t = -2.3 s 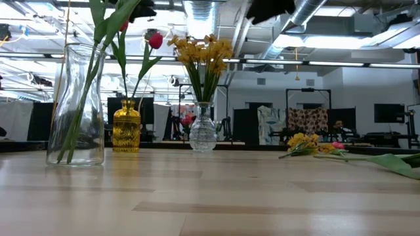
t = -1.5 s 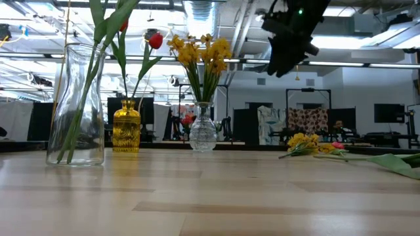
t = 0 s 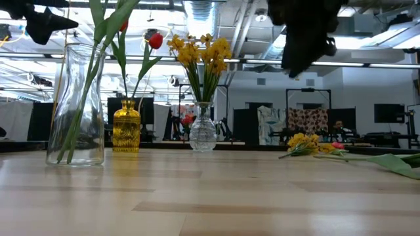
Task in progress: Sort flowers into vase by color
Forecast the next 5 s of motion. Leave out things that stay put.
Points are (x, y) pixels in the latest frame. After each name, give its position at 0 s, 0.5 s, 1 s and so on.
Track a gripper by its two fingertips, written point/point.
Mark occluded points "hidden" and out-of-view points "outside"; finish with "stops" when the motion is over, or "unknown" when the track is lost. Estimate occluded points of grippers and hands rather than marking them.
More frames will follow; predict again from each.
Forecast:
orange tulip: (391, 163) (391, 163) (391, 163) (391, 163) (391, 163) (391, 163) (394, 166) (393, 165) (392, 165) (390, 165) (336, 121)
robot's left gripper: (76, 24)/(68, 6) (97, 25)/(91, 8) (109, 41)/(106, 26) (114, 45)/(110, 33) (113, 50)/(108, 38) (113, 52)/(108, 40) (113, 52)/(108, 40) (113, 53)/(108, 40) (113, 53)/(108, 40) (113, 51)/(108, 38) (112, 41)/(104, 25)
robot's right gripper: (284, 69)/(291, 78) (310, 111)/(322, 112) (309, 113)/(321, 113) (332, 118)/(347, 117) (362, 151)/(369, 144) (367, 157)/(373, 150) (374, 172)/(380, 166) (369, 156)/(375, 151) (385, 169)/(391, 162) (389, 171)/(390, 169) (326, 121)/(326, 121)

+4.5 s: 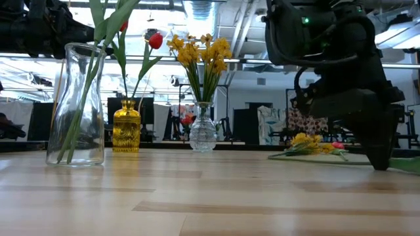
orange tulip: (390, 165) (336, 121) (277, 75) (228, 38) (217, 30) (211, 20) (204, 10) (201, 10) (200, 11) (198, 11) (194, 10)
robot's left gripper: (113, 51)/(108, 38) (112, 41)/(104, 25) (107, 17)/outside outside outside outside (178, 4)/outside (184, 14)/(185, 5) (184, 18)/(185, 12) (186, 14)/(186, 13) (186, 14)/(186, 14)
robot's right gripper: (389, 171)/(390, 169) (326, 121)/(326, 121) (261, 73)/(260, 72) (220, 36)/(219, 35) (212, 31)/(211, 29) (209, 22)/(207, 20) (201, 11)/(200, 9) (197, 11)/(196, 9) stops

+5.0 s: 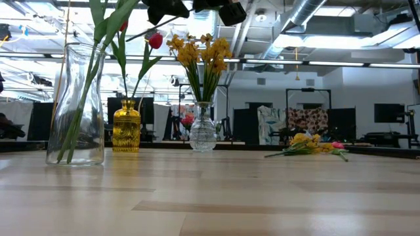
orange tulip: (194, 10) (198, 7) (202, 4) hidden hidden hidden hidden hidden (136, 6) (129, 4) (123, 5)
robot's left gripper: (186, 14)/(186, 14) (187, 4)/(187, 4) (180, 4)/(180, 4) outside outside outside outside outside outside outside outside
robot's right gripper: (197, 12)/(195, 8) (201, 14)/(197, 2) (206, 1)/outside outside (213, 3)/(218, 1) outside outside outside outside outside outside

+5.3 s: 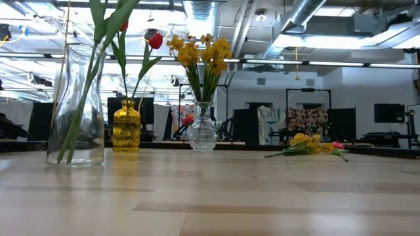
orange tulip: (119, 8) (118, 12) (117, 16) (115, 20) (112, 27) (107, 39) (101, 51) (100, 58) (103, 58) stops
robot's right gripper: outside outside outside outside outside outside outside outside/(120, 6) outside/(142, 13) outside/(187, 1) (249, 26)/(251, 33)

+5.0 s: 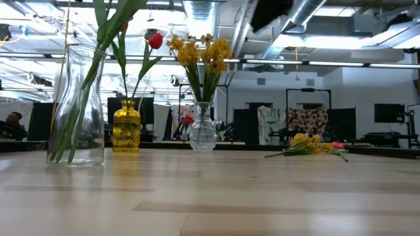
yellow daffodil bunch: (304, 146) (304, 146) (304, 146) (304, 146) (304, 146) (304, 146) (300, 146) (287, 140) (275, 105) (260, 47) (244, 18)
robot's left gripper: outside (113, 9)/outside (118, 11)/(113, 1) (118, 11)/(113, 1) (116, 17)/(111, 8) (116, 17)/(111, 8) (116, 17)/(111, 8) (116, 17)/(111, 7) (117, 16)/(111, 6) stops
robot's right gripper: (249, 26)/(251, 33) (285, 94)/(293, 96) (290, 126)/(303, 128) (286, 140)/(300, 142) (288, 149)/(301, 151) (287, 147)/(300, 149) (294, 157)/(303, 159) (292, 146)/(294, 147) (285, 114)/(287, 114) (261, 57)/(262, 58) (244, 30)/(244, 32)

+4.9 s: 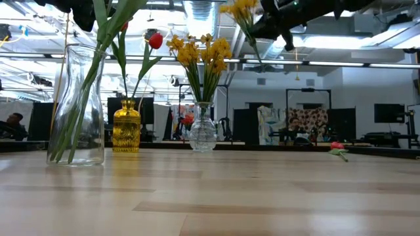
yellow daffodil bunch: (244, 20) (243, 10) (241, 22) (228, 13) (227, 9) (223, 11) (211, 13) (199, 12) (200, 20) (200, 27) (201, 31)
robot's right gripper: (245, 34)/(246, 36) (238, 20)/(238, 21) (233, 35)/(234, 36) (223, 17)/(224, 18) outside outside outside (195, 14)/(196, 14) (197, 34)/(198, 35) (198, 40)/(199, 40) (199, 40)/(201, 40)

